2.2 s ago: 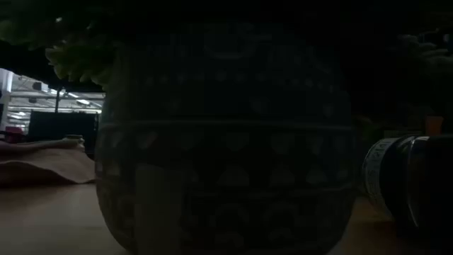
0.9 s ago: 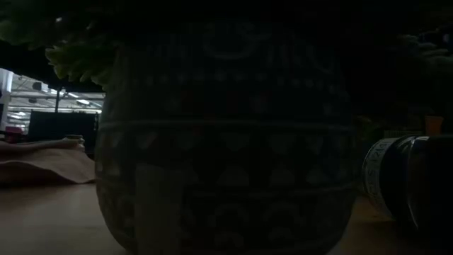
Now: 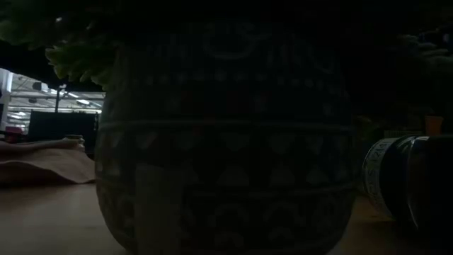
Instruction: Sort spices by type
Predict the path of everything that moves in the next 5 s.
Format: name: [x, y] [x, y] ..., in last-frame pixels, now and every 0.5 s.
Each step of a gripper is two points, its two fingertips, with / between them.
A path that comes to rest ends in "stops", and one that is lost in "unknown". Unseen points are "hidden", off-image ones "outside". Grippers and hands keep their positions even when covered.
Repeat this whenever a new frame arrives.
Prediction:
small glass spice jar: [74, 145] [74, 145] [74, 145] [74, 145] [74, 145] [74, 145] [74, 145] [74, 145] [76, 145] [79, 144] [84, 138]
left gripper: outside outside outside outside outside [73, 123]/[80, 123] [74, 138]/[88, 138] [74, 146]/[91, 147] [75, 149]/[91, 150] [79, 147]/[92, 148] [80, 141]/[93, 140]

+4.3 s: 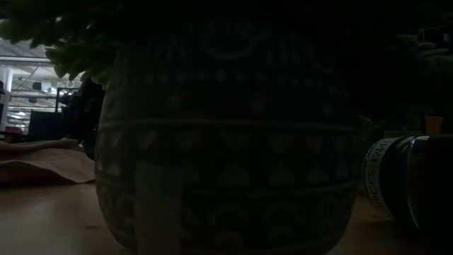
small glass spice jar: [78, 146] [82, 140] [87, 134] [96, 120] hidden hidden hidden hidden hidden hidden hidden
left gripper: [78, 149]/[91, 151] [80, 143]/[93, 142] [82, 137]/[94, 134] [88, 123]/[100, 118] outside outside outside outside outside outside outside

